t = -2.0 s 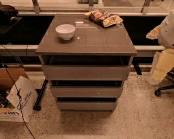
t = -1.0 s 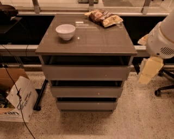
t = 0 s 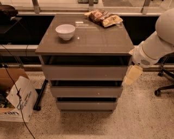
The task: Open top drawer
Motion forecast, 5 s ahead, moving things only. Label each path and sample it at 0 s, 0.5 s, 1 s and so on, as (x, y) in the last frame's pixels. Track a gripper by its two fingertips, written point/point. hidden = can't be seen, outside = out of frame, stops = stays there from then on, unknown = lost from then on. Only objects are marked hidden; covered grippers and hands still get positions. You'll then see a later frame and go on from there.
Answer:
robot gripper: (124, 86)/(129, 53) (120, 88)/(127, 58) (114, 89)/(125, 62) (110, 86)/(120, 62) (107, 83)/(116, 62) (105, 81)/(114, 62) (106, 79)/(112, 65) (108, 75)/(111, 70) (108, 75)/(111, 70) (108, 75)/(110, 70) (106, 81)/(111, 68)

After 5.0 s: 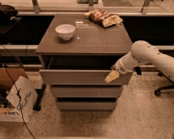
grey drawer: (86, 71) (86, 70) (86, 71) (86, 72) (86, 74) (86, 75) (86, 74) (86, 74) (86, 75) (86, 78) (86, 82)
robot gripper: (106, 81)/(111, 68) (106, 85)/(114, 66) (106, 84)/(113, 67) (109, 84)/(113, 72) (112, 83)/(114, 76) (114, 85)/(116, 77) (114, 92)/(120, 69) (114, 95)/(117, 72) (116, 97)/(117, 76) (118, 96)/(118, 84) (120, 99)/(120, 91)

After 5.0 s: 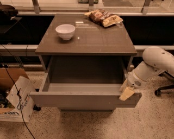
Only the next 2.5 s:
grey drawer: (86, 82) (86, 81) (86, 81) (86, 82) (86, 84) (86, 86)
robot gripper: (120, 99)/(120, 91) (120, 100)/(119, 89) (122, 106)/(120, 86) (127, 114)/(123, 89) (127, 116)/(124, 95) (126, 115)/(125, 98)

